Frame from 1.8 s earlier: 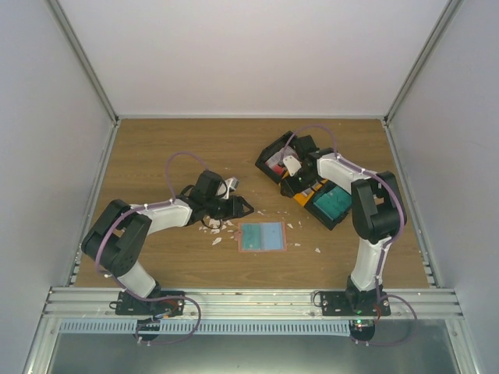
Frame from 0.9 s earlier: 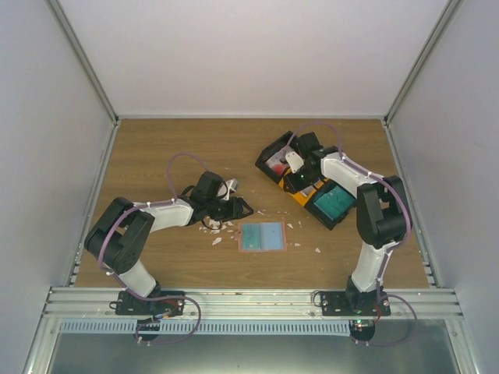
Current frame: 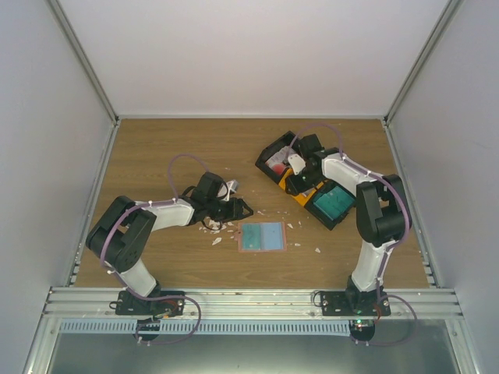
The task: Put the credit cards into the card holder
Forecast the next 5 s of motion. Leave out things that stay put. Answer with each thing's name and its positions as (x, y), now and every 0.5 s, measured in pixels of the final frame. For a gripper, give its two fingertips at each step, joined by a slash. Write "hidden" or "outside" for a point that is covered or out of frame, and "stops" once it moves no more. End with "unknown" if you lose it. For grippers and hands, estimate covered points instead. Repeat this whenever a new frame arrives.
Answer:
white card with black stripe: (306, 183) (306, 183) (304, 184) (303, 185) (299, 185) (291, 184) (276, 187) (257, 207) (253, 212) (260, 218) (264, 227)
robot's left gripper: (242, 214)/(252, 213) (242, 215)/(252, 213) (242, 216)/(252, 213) (242, 215)/(252, 213) (243, 214)/(253, 212) (244, 210)/(254, 208) (249, 205)/(256, 203) (253, 214)/(254, 212) (253, 215)/(253, 214) (246, 222)/(251, 219) (237, 235)/(242, 234)
robot's right gripper: (287, 192)/(298, 187) (287, 191)/(296, 187) (289, 190)/(294, 187) (291, 189)/(293, 188) (291, 186)/(293, 185) (300, 171)/(300, 170) (279, 184)/(279, 184) (256, 205)/(257, 205) (258, 207)/(259, 209) (264, 212)/(264, 212) (272, 234)/(272, 234)

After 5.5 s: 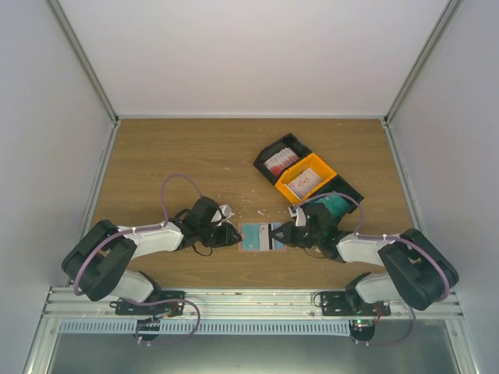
white card with black stripe: (267, 237) (264, 236) (260, 235) (250, 237) stops
robot's left gripper: (234, 240)/(241, 239) (234, 241)/(242, 240) (234, 241)/(243, 240) (235, 242)/(243, 241) (236, 241)/(245, 241) (235, 223)/(247, 222) (245, 190)/(256, 185) (255, 189)/(262, 185) (265, 187)/(269, 185) stops
robot's right gripper: (271, 234)/(271, 234) (268, 232)/(268, 232) (265, 232)/(265, 232) (255, 233)/(256, 234) (255, 227)/(264, 229) (269, 163)/(285, 160) (273, 164)/(286, 157) (271, 167)/(280, 161) (269, 169)/(276, 165) (268, 166)/(273, 164) (266, 173)/(271, 171)

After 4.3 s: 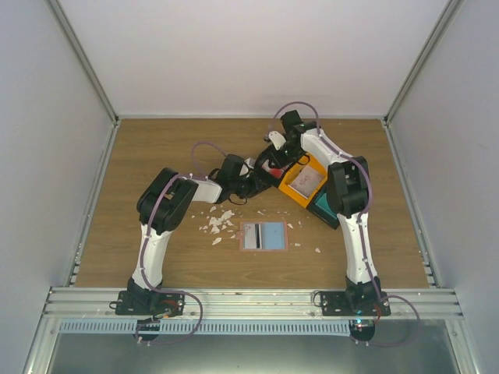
robot's left gripper: (267, 188)/(271, 186) (267, 188)/(271, 186) (267, 187)/(271, 185) (255, 181)/(261, 178) (242, 180)/(247, 178) (241, 180)/(247, 177) (242, 180)/(247, 178) (242, 181)/(248, 178) (243, 182)/(248, 180) (243, 182)/(248, 180) (246, 181)/(253, 178)
robot's right gripper: (269, 167)/(274, 164) (266, 170)/(271, 168) (265, 173)/(272, 169) (259, 172)/(268, 165) (262, 174)/(268, 169) (262, 174)/(267, 170) (262, 174)/(267, 171) (262, 175)/(267, 171) (264, 171)/(266, 170) (266, 169)/(266, 169) (270, 160)/(270, 160)

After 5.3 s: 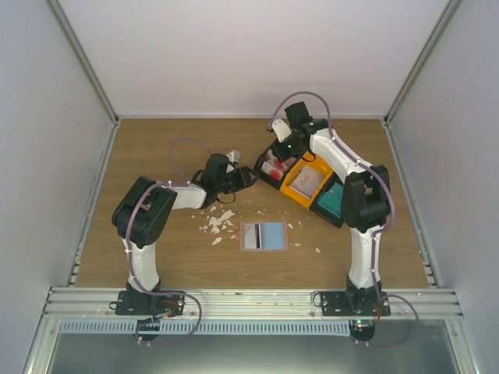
red and white card: (276, 160) (283, 149) (283, 147) (280, 155) (281, 163) (275, 176) (272, 184) (272, 186) (272, 188) (269, 194) (267, 197)
robot's left gripper: (250, 178)/(259, 175) (256, 175)/(267, 171) (269, 161)/(279, 158) (277, 163)/(281, 161) (279, 168)/(279, 168) (272, 177)/(272, 177) (269, 189)/(269, 189) (270, 193)/(270, 193) (268, 193)/(268, 193) (265, 197)/(264, 198) (262, 202)/(262, 202)
robot's right gripper: (275, 154)/(275, 154) (284, 140)/(284, 140) (289, 140)/(290, 140) (285, 148)/(286, 148) (286, 156)/(289, 156) (286, 176)/(289, 175) (279, 191)/(282, 190) (281, 188)/(284, 186) (283, 190)/(285, 187) (282, 194)/(282, 192) (280, 203)/(278, 195)

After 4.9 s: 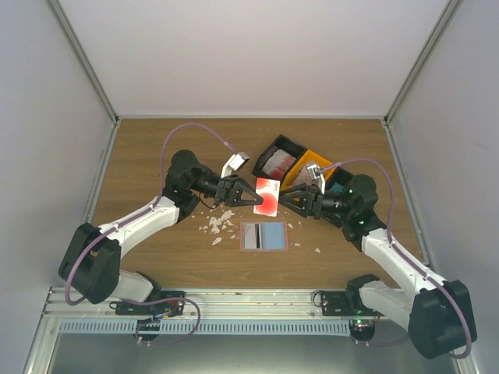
red and white card: (267, 197) (267, 198) (267, 199) (266, 201) (266, 202) (266, 200) (265, 198) (266, 191) (270, 177) (275, 159) (275, 152)
robot's left gripper: (262, 201)/(262, 202) (262, 202)/(262, 202) (262, 204)/(262, 204) (261, 205)/(261, 206) (261, 206)/(260, 206) (261, 204)/(261, 204) (261, 203)/(261, 203) (262, 197)/(261, 198) (265, 181)/(265, 182) (272, 158)/(272, 158) (275, 155)/(275, 154)
robot's right gripper: (279, 200)/(278, 194) (275, 204)/(273, 197) (276, 207)/(274, 197) (276, 207)/(274, 199) (276, 209)/(274, 201) (276, 210)/(273, 199) (276, 210)/(273, 199) (274, 202)/(272, 196) (270, 183)/(270, 183) (278, 159)/(278, 159) (282, 156)/(282, 156)

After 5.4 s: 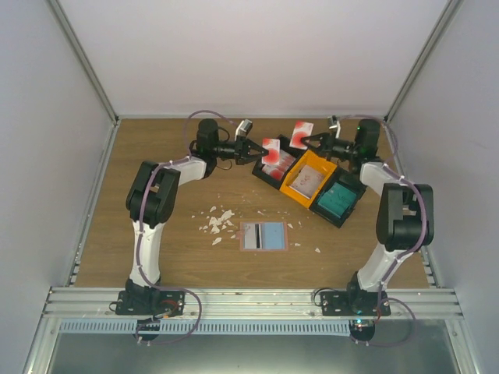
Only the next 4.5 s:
red and white card: (271, 151) (265, 154) (246, 173) (249, 204) (252, 232) (255, 238) (259, 237) (259, 236) stops
red and white card: (301, 135) (298, 135) (281, 158) (278, 163) stops
robot's left gripper: (268, 155)/(268, 154) (262, 155)/(262, 155) (244, 175)/(245, 175) (247, 207)/(247, 207) (249, 240)/(250, 240) (253, 239)/(254, 239) (256, 238)/(256, 238) (256, 238)/(257, 238) (261, 239)/(261, 239) (259, 235)/(259, 235)
robot's right gripper: (300, 141)/(300, 141) (296, 139)/(296, 140) (283, 161)/(284, 162) (282, 162)/(287, 162) (277, 194)/(290, 193) (275, 227)/(288, 227) (279, 236)/(289, 236) stops

